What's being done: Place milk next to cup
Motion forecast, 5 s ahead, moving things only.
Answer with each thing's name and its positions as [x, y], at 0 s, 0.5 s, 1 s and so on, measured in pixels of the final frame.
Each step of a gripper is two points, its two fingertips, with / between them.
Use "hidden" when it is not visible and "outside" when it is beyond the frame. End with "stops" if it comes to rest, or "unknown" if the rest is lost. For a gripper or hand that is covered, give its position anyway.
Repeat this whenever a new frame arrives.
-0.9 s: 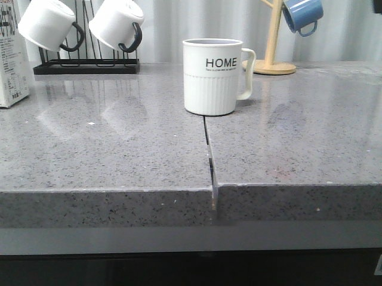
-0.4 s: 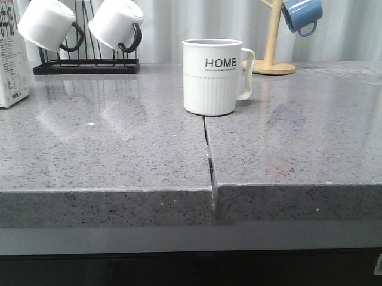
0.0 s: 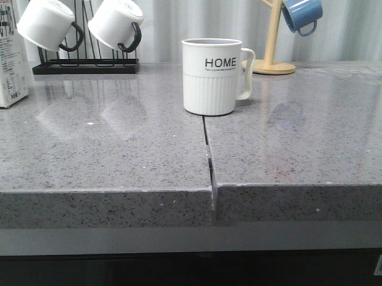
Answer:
blue and white milk carton: [2, 51] [2, 51] [2, 51] [2, 51] [2, 51] [1, 49] [33, 32] [95, 37] [135, 44] [144, 51] [149, 55]
robot's left gripper: outside outside outside outside outside/[0, 45] [0, 54]/[32, 51] [49, 30]/[80, 24] [123, 31]/[152, 23] [162, 53]/[191, 45] [159, 59]/[203, 46] [157, 64]/[206, 51]

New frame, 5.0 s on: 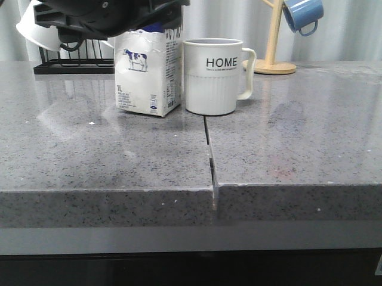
robot's left gripper: [157, 64]/[206, 51] [130, 48]/[174, 37] [40, 9]/[42, 8] outside outside outside outside outside stops

